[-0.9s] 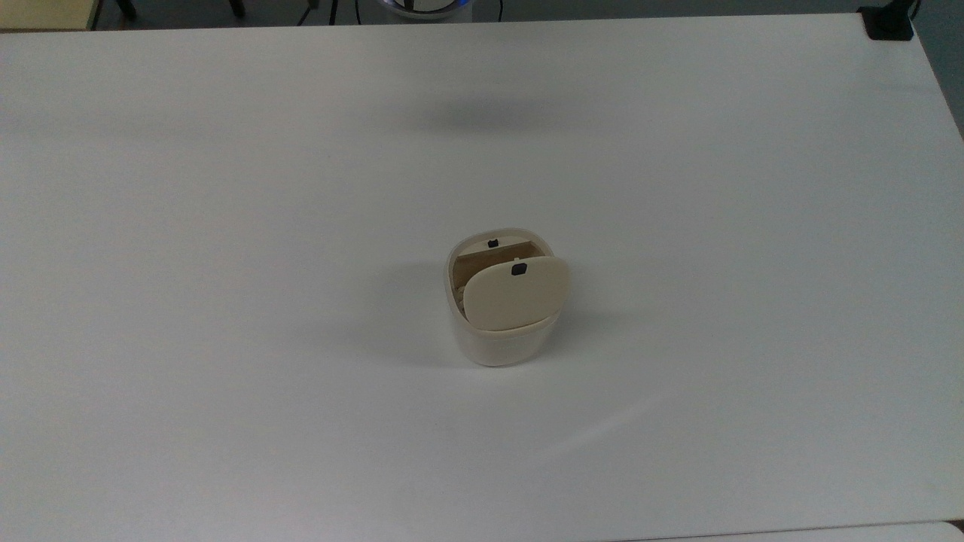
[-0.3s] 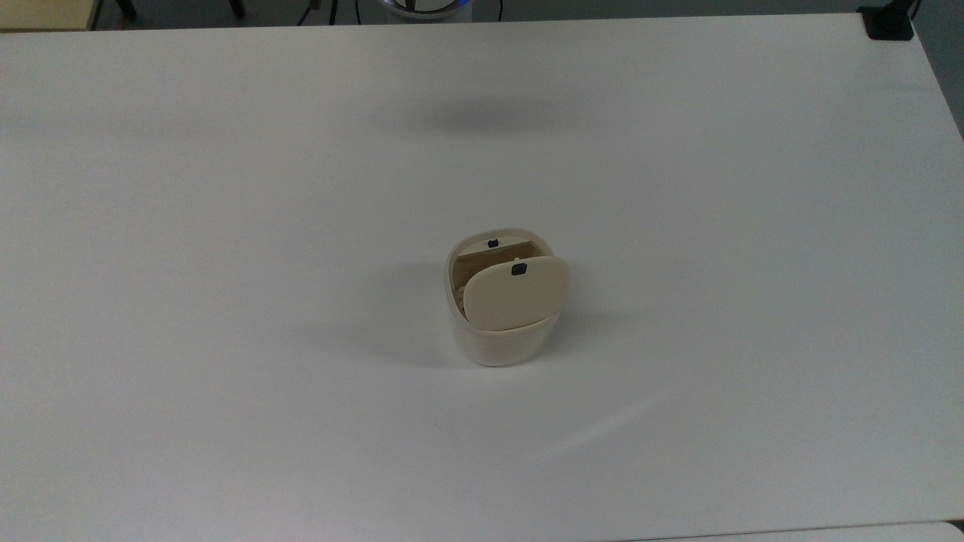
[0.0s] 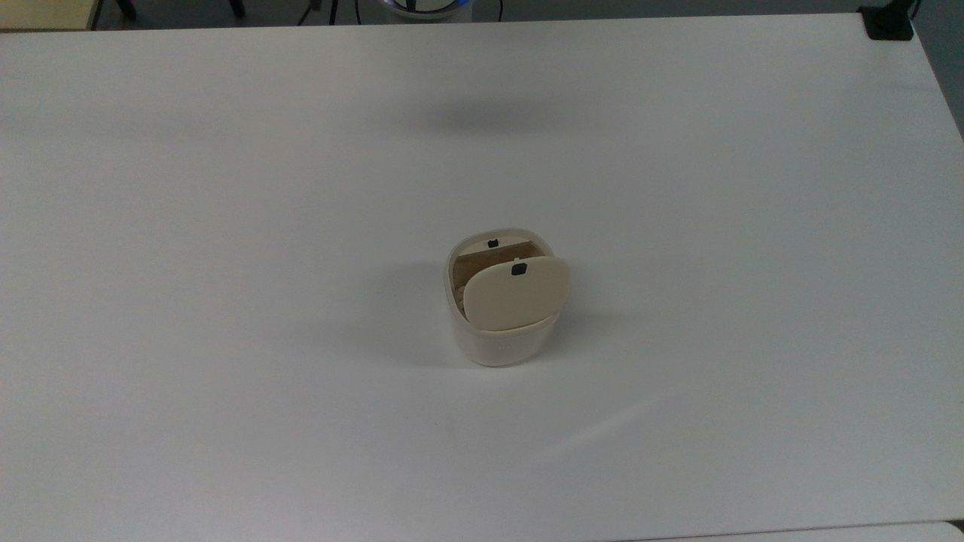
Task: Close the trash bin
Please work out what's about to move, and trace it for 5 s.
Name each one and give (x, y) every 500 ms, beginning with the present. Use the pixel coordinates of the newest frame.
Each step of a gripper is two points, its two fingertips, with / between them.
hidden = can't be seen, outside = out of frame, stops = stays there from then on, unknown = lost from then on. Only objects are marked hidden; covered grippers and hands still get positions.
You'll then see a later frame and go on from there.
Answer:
gripper: (322, 11)/(408, 12) (342, 69)/(428, 62) (422, 156)/(457, 157) (497, 232)/(498, 233) (523, 279)/(524, 279) (513, 284)/(514, 285) (505, 286)/(505, 287) (491, 261)/(492, 262) (488, 258)/(489, 258) (490, 260)/(490, 260) (470, 209)/(471, 210)

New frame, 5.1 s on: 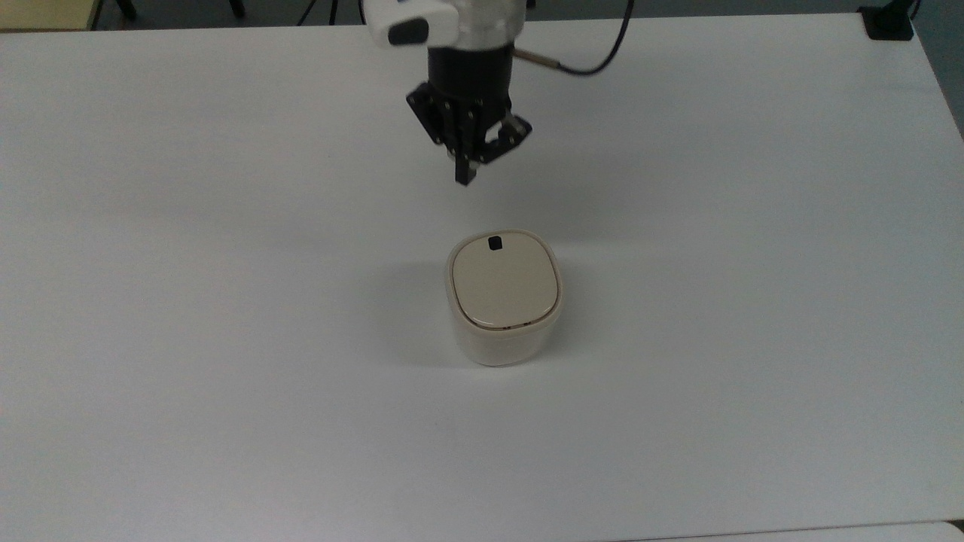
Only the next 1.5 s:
gripper: (465, 182)/(466, 183) (402, 21)/(429, 26) outside/(413, 0) (309, 27)/(393, 25)

